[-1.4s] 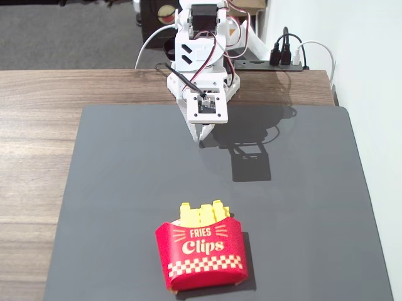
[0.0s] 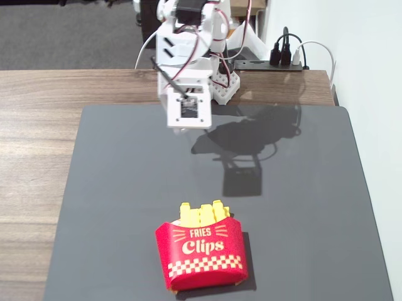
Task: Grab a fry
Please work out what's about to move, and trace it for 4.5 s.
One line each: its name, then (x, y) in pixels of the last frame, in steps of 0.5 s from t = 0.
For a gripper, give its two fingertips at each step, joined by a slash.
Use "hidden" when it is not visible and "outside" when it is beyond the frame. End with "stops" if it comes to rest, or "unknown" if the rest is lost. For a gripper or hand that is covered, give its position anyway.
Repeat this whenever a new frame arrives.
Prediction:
yellow fry clip: (188, 231) (188, 231) (188, 231) (188, 231) (188, 231) (187, 233) (187, 228) (186, 205) (182, 174) (180, 141)
gripper: (178, 134)/(178, 134) (173, 161)/(183, 160) (171, 188)/(192, 187) (174, 210)/(195, 208) (174, 218)/(195, 216) (175, 218)/(180, 218) (176, 214)/(182, 213) (181, 178)/(187, 178) (184, 146)/(189, 146) (180, 113)/(185, 114)

